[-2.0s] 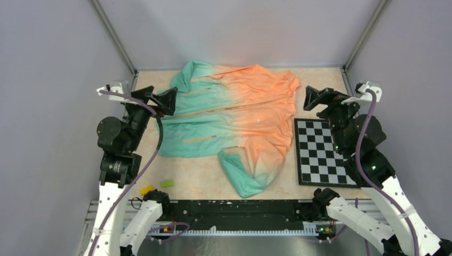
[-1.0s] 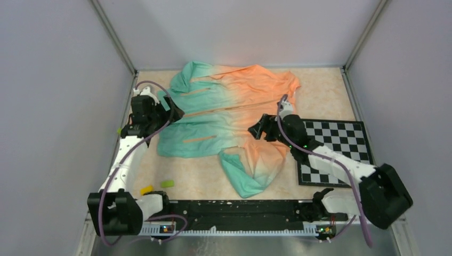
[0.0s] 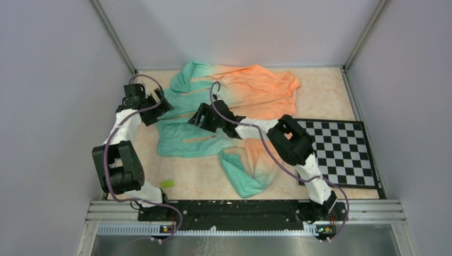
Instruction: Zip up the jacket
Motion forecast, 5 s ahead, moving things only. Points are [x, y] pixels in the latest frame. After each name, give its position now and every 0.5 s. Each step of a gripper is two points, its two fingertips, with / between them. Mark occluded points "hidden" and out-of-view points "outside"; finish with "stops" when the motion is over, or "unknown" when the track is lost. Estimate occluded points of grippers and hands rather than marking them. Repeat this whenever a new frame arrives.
robot's left gripper: [159, 119]/[173, 108] [162, 113]/[177, 104] [165, 110]/[180, 102] [164, 108]/[180, 101] [160, 126]/[176, 116] [164, 141]/[171, 131] [170, 141]/[175, 132] [168, 134]/[173, 126] [174, 133]/[174, 132] [177, 129]/[177, 129] [183, 131]/[183, 131]
robot's right gripper: [189, 123]/[199, 126] [188, 124]/[193, 129] [186, 119]/[190, 123] [188, 123]/[188, 123] [188, 127]/[188, 127] [190, 127]/[190, 127] [197, 138]/[197, 138] [197, 139]/[197, 139] [197, 140]/[197, 140] [200, 148]/[204, 145] [192, 131]/[197, 126]

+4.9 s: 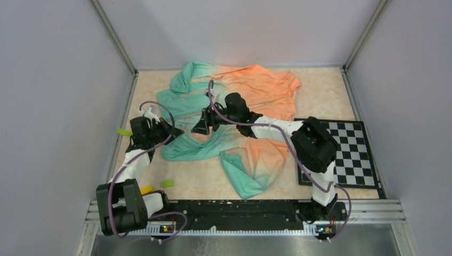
robot's left gripper: [183, 131]/[183, 131] [184, 132]/[184, 132] [184, 132]/[184, 132] [176, 138]/[186, 130] [171, 127]/[180, 119] [180, 130]/[184, 126] [180, 135]/[185, 129] [177, 138]/[185, 130] [179, 138]/[185, 131] [180, 136]/[182, 133] [174, 136]/[174, 136]
robot's right gripper: [192, 131]/[197, 125] [191, 139]/[194, 134] [188, 140]/[189, 136] [187, 138]/[187, 138] [188, 140]/[188, 140] [187, 138]/[187, 138] [187, 137]/[187, 137] [186, 136]/[186, 136] [186, 134]/[186, 134] [186, 134]/[186, 134] [189, 135]/[190, 134]

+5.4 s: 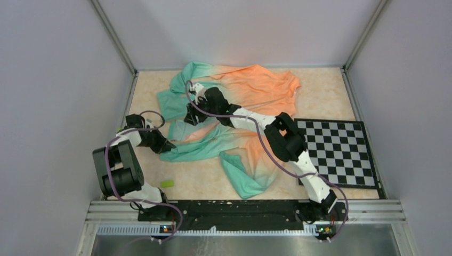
robot's right gripper: [184, 121]/[191, 115] [186, 121]/[193, 112] [185, 117]/[191, 108] [185, 115]/[187, 111] [189, 110]/[189, 110] [208, 117]/[208, 117] [204, 118]/[208, 109] [196, 130]/[195, 124] [194, 133]/[192, 127] [190, 134]/[188, 130] [184, 129]/[184, 129]

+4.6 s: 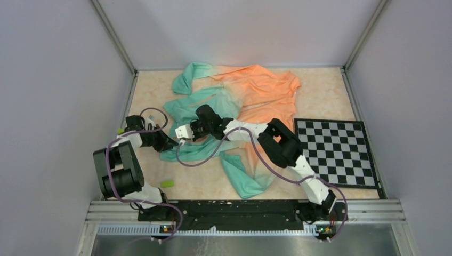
robot's left gripper: [178, 144]/[178, 144] [176, 139]/[176, 139] [188, 130]/[188, 130] [192, 132]/[192, 132] stops
robot's right gripper: [188, 132]/[187, 130] [185, 128]/[185, 128] [192, 120]/[192, 120] [198, 126]/[198, 126] [198, 121]/[198, 121] [197, 123]/[197, 123] stops

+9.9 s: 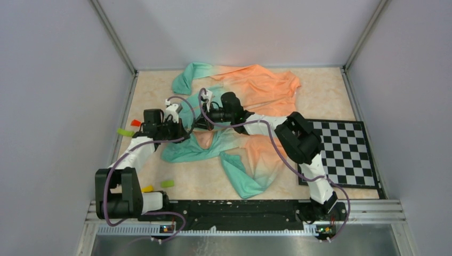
robot's left gripper: [190, 136]/[190, 136] [190, 135]/[190, 135] [190, 132]/[190, 132] [185, 132]/[192, 133] [177, 129]/[184, 125] [182, 123]/[185, 120] [179, 116]/[184, 118] [185, 122]/[192, 126] stops

